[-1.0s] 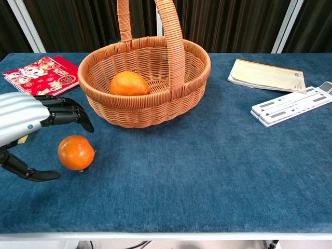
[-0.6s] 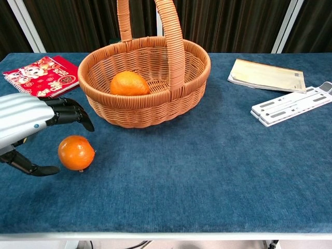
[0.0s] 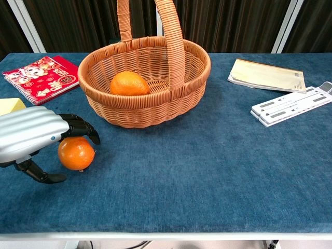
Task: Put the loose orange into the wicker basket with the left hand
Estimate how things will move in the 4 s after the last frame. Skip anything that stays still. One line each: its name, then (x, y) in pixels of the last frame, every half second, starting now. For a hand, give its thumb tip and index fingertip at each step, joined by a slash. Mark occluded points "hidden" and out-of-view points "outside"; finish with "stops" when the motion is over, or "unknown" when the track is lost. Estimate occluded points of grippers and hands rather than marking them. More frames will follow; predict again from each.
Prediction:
small glossy orange: (76, 153) (73, 154) (30, 91) (76, 51) (114, 53) (136, 58) (162, 68) (181, 77) (169, 83)
left robot hand: (65, 178)/(99, 143) (72, 172)/(91, 147) (33, 113)/(53, 80) (79, 68)/(95, 45) (117, 67)/(128, 45) (134, 67)/(145, 45) (137, 66)/(153, 29) (126, 67)/(147, 26) outside

